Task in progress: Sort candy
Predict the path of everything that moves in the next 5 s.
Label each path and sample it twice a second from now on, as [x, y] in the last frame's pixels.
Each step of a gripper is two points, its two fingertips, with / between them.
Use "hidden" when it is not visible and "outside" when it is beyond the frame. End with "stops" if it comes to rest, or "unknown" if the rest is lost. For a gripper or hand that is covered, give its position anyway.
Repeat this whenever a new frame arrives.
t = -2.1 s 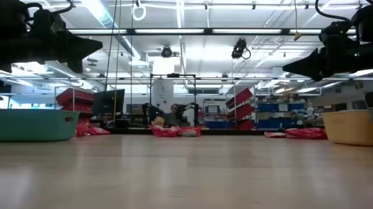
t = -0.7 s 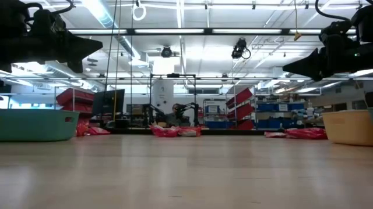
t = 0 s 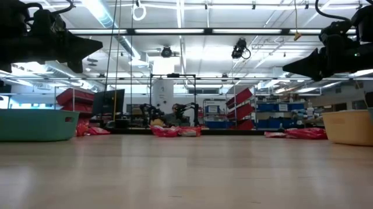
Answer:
yellow plastic basket: [357, 128] [357, 128] [357, 128] [357, 128] [357, 128] [357, 128] [357, 128] [347, 128] [281, 127] [209, 127] [194, 127]
robot's left gripper: [102, 45]/[102, 45] [102, 45]/[102, 45] [102, 45]/[102, 44] [101, 35]/[101, 35] [101, 36]/[101, 36] [101, 37]/[101, 37] [101, 36]/[101, 36] [101, 38]/[101, 38] [102, 41]/[102, 41] [102, 44]/[102, 44] [103, 50]/[102, 50]
robot's right gripper: [283, 70]/[283, 70] [283, 70]/[283, 70] [283, 59]/[283, 59] [275, 34]/[275, 34] [269, 63]/[270, 65] [332, 76]/[332, 76] [336, 99]/[336, 99] [324, 121]/[324, 121] [239, 134]/[239, 134] [172, 117]/[172, 117] [224, 96]/[226, 95]

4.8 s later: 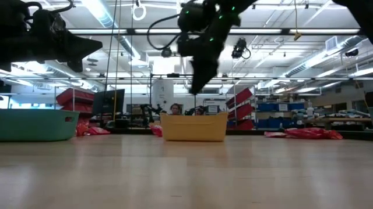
red candy packet: [275, 135] [275, 135] [275, 135] [275, 135] [273, 135] [272, 135] [272, 135] [270, 135] [248, 114] [206, 88] [193, 111]
robot's left gripper: [102, 45]/[102, 45] [103, 55]/[103, 54] [103, 56]/[103, 56] [103, 57]/[103, 56] [103, 57]/[103, 56] [103, 59]/[103, 59] [103, 61]/[102, 61] [102, 60]/[102, 59] [108, 57]/[108, 57] [112, 60]/[112, 59] [113, 60]/[113, 59]
robot's right gripper: [198, 92]/[199, 93] [255, 118]/[259, 116] [270, 131]/[276, 127] [269, 133]/[273, 132] [268, 133]/[269, 133] [259, 125]/[261, 125] [261, 127]/[272, 124] [268, 138]/[278, 136] [246, 114]/[247, 114] [199, 88]/[199, 89] [194, 122]/[194, 122]

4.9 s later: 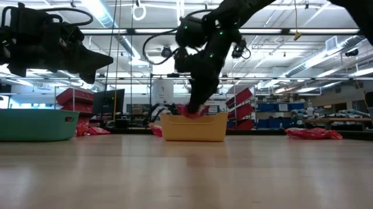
red candy packet: [295, 132] [295, 132] [295, 132] [295, 132] [295, 132] [295, 132] [295, 132] [295, 132] [291, 132] [288, 132] [286, 132]
robot's right gripper: [192, 114]/[192, 115] [196, 133]/[197, 133] [195, 126]/[197, 126] [210, 101]/[212, 98] [265, 108]/[267, 106] [303, 125]/[308, 122] [296, 126]/[306, 122] [296, 130]/[298, 129] [284, 127]/[284, 126] [298, 130]/[310, 126] [301, 136]/[311, 133]

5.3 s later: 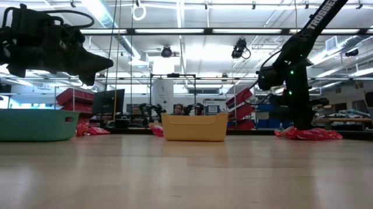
red candy packet: [304, 132] [253, 106] [205, 75] [200, 106] [202, 122] hidden hidden hidden hidden hidden hidden
robot's left gripper: [113, 63]/[112, 62] [113, 63]/[112, 62] [113, 63]/[112, 62] [113, 63]/[112, 61] [113, 64]/[112, 63] [114, 64]/[114, 63] [131, 75]/[131, 75] [152, 100]/[152, 100] [148, 123]/[150, 122] [149, 128]/[156, 125] [153, 126]/[153, 126]
robot's right gripper: [302, 134]/[303, 134] [247, 101]/[247, 101] [207, 76]/[207, 76] [204, 108]/[204, 108] [210, 127]/[212, 126] [205, 92]/[207, 92] [203, 84]/[203, 84] [204, 78]/[204, 78] stops

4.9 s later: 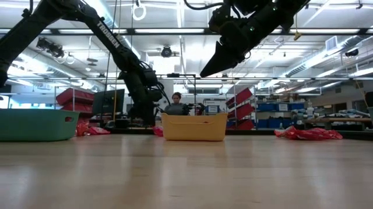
red candy packet: [159, 130] [154, 130] [154, 131] [153, 132] [160, 127] [172, 117] [184, 107] [184, 109] [181, 114] [178, 119] [177, 120]
robot's left gripper: [153, 126]/[154, 126] [157, 114]/[157, 114] [151, 121]/[153, 121] [147, 133]/[152, 133] [154, 133]/[155, 133] [169, 100]/[169, 100] [180, 106]/[180, 106] [174, 125]/[174, 125] [172, 119]/[170, 120] [171, 113]/[170, 113] [162, 90]/[162, 87]
robot's right gripper: [202, 76]/[202, 76] [203, 77]/[203, 77] [203, 77]/[203, 77] [203, 78]/[203, 78] [205, 80]/[205, 80] [214, 72]/[214, 72] [217, 73]/[217, 73] [217, 73]/[217, 73] [217, 73]/[217, 73] [214, 76]/[214, 76] [210, 112]/[210, 112]

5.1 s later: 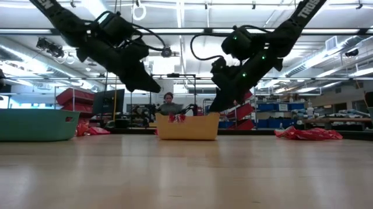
yellow plastic basket: [188, 127] [170, 127] stops
red candy packet: [177, 120] [161, 121] stops
robot's left gripper: [160, 91]/[160, 89] [156, 99]/[157, 98] [159, 94]/[159, 94] [157, 97]/[157, 97] [156, 98]/[157, 98] [156, 100]/[156, 99] [155, 100]/[155, 100] [154, 102]/[154, 102] stops
robot's right gripper: [207, 116]/[207, 116] [202, 105]/[202, 105] [201, 112]/[203, 113] [199, 130]/[201, 129] [196, 132]/[199, 131] [196, 132]/[196, 131] [191, 120]/[191, 120] [191, 120]/[194, 119] [192, 122]/[195, 122] [192, 124]/[195, 124] [195, 133]/[195, 133]

